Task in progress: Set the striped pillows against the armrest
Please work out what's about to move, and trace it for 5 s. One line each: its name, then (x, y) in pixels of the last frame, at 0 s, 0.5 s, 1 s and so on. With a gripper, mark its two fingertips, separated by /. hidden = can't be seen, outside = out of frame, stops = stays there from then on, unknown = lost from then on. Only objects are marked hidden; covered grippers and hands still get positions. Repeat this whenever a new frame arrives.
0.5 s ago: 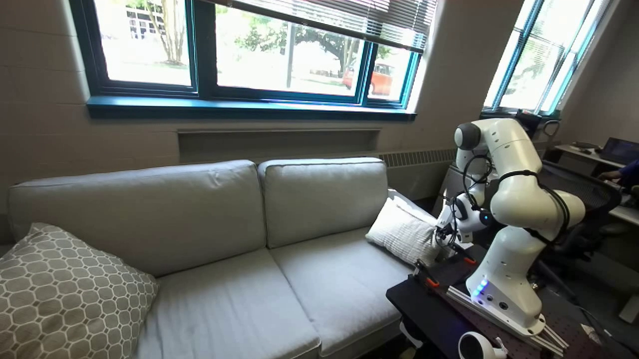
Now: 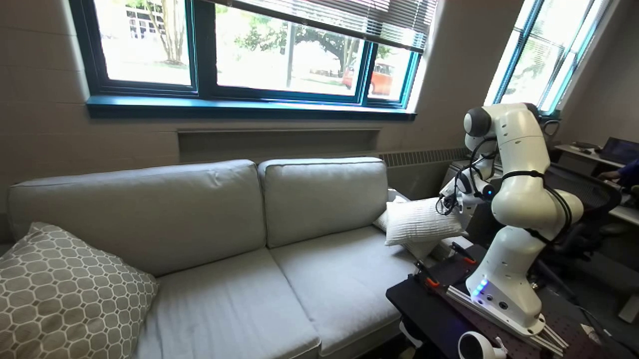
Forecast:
white striped pillow: (421, 220) (419, 209) (417, 197) (410, 197) (403, 191) (393, 187) (394, 196) (396, 206) (397, 212) (393, 215) (388, 217)
gripper: (444, 201)/(444, 200) (442, 183)/(443, 182) (435, 171)/(436, 171) (426, 170)/(427, 170) (413, 164)/(413, 164) (395, 152)/(395, 152) (373, 156)/(373, 156) (395, 180)/(396, 180) (421, 205)/(422, 206) (414, 211)/(414, 211) (403, 209)/(404, 209)

